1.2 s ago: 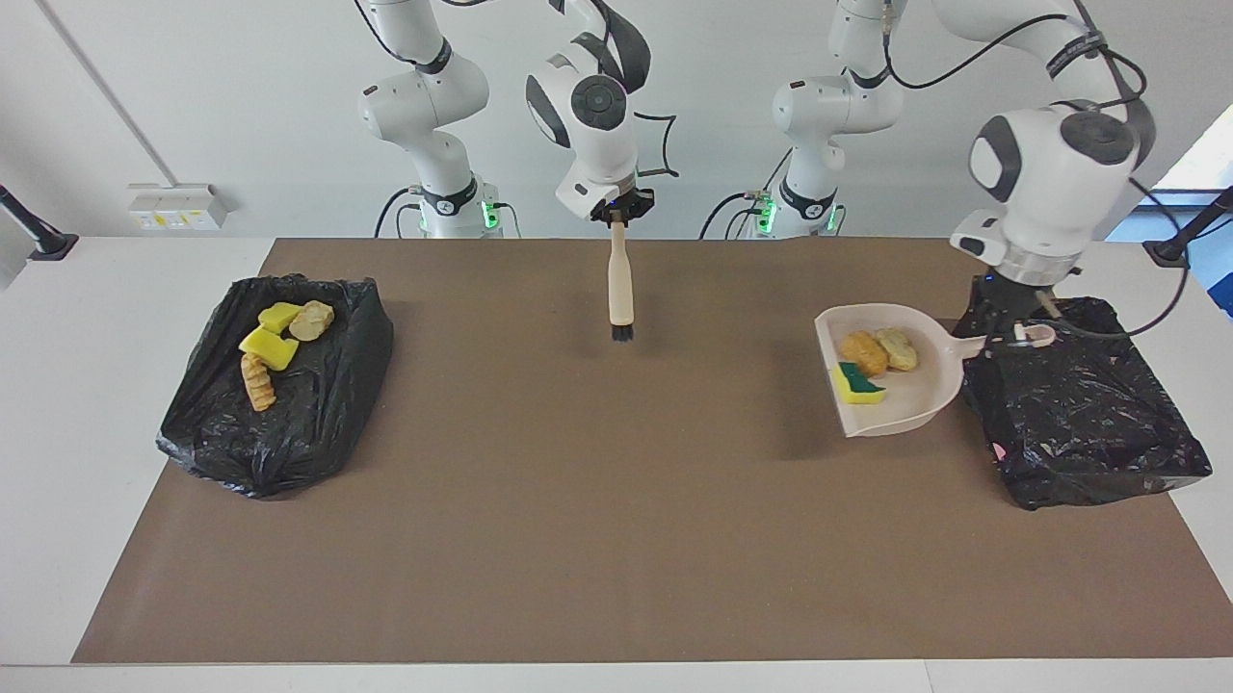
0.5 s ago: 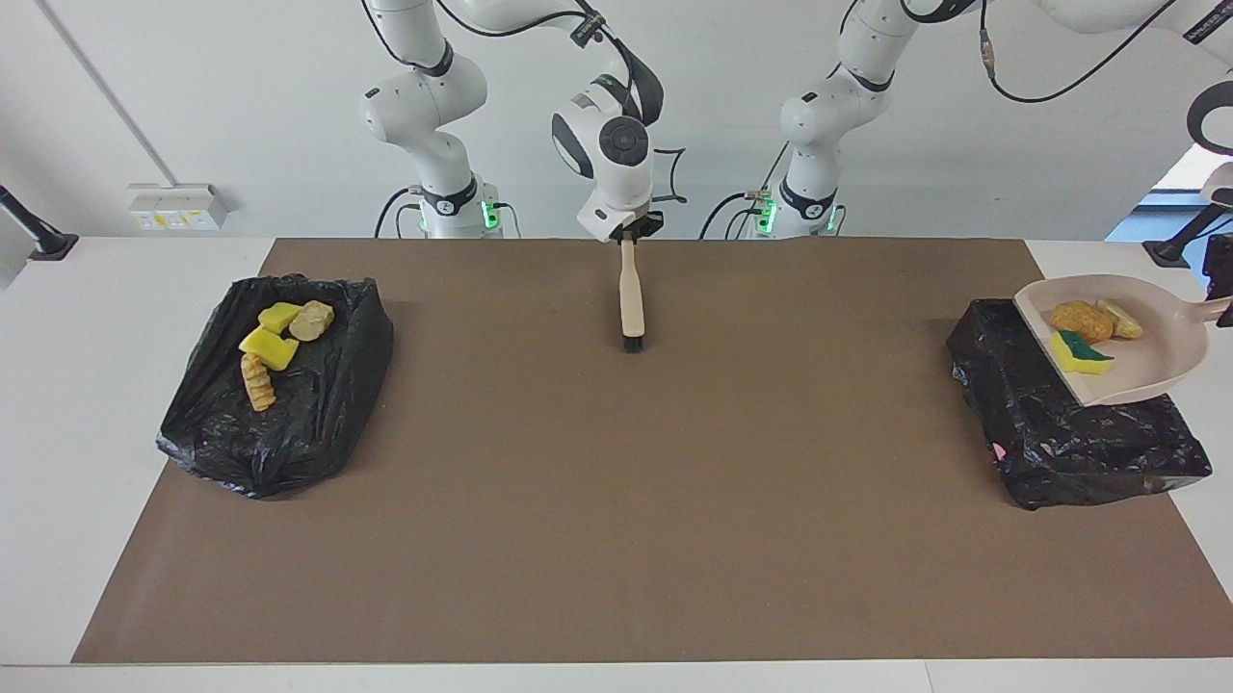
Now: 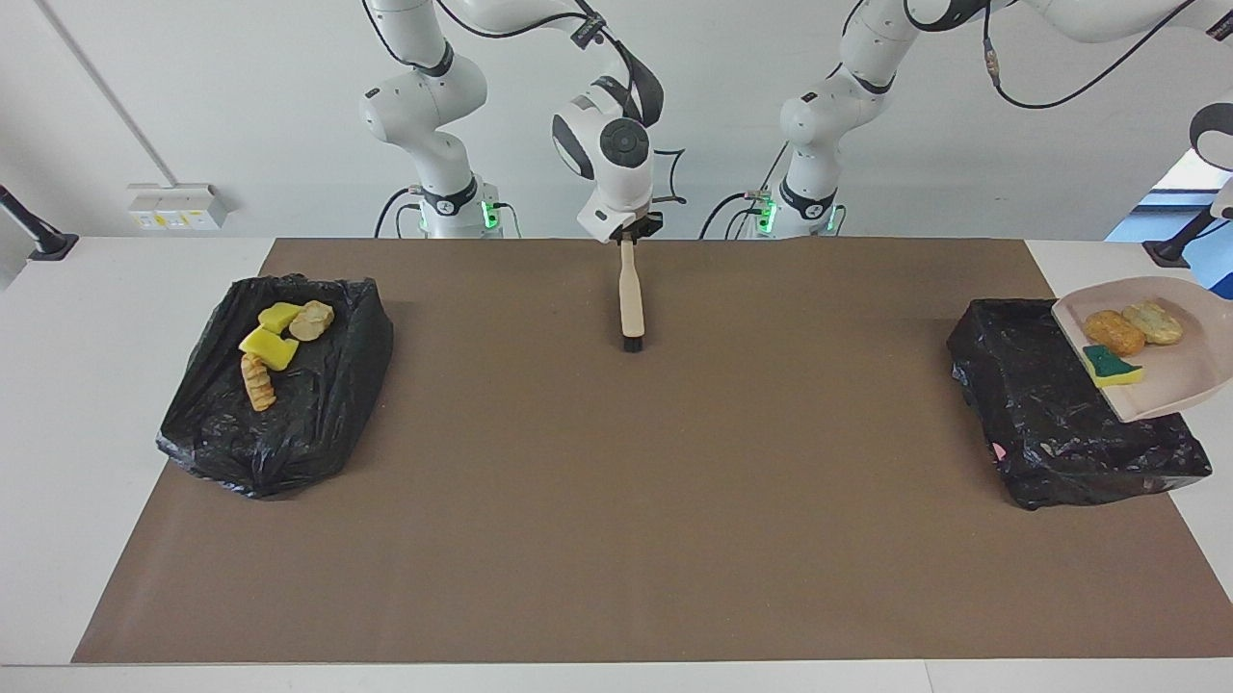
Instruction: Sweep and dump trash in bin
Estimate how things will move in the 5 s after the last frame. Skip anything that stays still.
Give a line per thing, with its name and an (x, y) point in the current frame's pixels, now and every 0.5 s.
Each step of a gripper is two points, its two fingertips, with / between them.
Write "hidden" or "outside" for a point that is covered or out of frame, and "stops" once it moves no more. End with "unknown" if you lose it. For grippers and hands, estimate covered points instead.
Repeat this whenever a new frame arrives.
beige dustpan: (1150, 345) (1162, 362) (1181, 356) (1141, 375) (1042, 417) (864, 457) (732, 469) (661, 464) (638, 464) stops
yellow and green sponge: (1110, 366) (1056, 398) (1046, 404) (1042, 404) hidden (1042, 404) stops
golden brown bread piece: (1114, 331) (1066, 368) (1050, 370) (1046, 370) hidden (1046, 370) stops
pale bread piece: (1152, 321) (1100, 348) (1087, 373) (1073, 379) hidden (1073, 379) stops
robot's left gripper: outside outside outside outside (1111, 343)/(1133, 357) (885, 378)/(905, 386) (722, 390)/(741, 391) (633, 394)/(651, 395) (620, 398)/(662, 398) (741, 337)/(798, 339) (868, 252)/(929, 257)
robot's right gripper: (621, 242)/(633, 241) (617, 246)/(638, 245) (600, 271)/(647, 267) (520, 322)/(573, 322) (470, 308)/(530, 312) (364, 256)/(432, 265) (240, 217)/(313, 224) (215, 202)/(286, 210) (228, 198)/(297, 206) (244, 197)/(315, 202) (246, 197)/(317, 202)

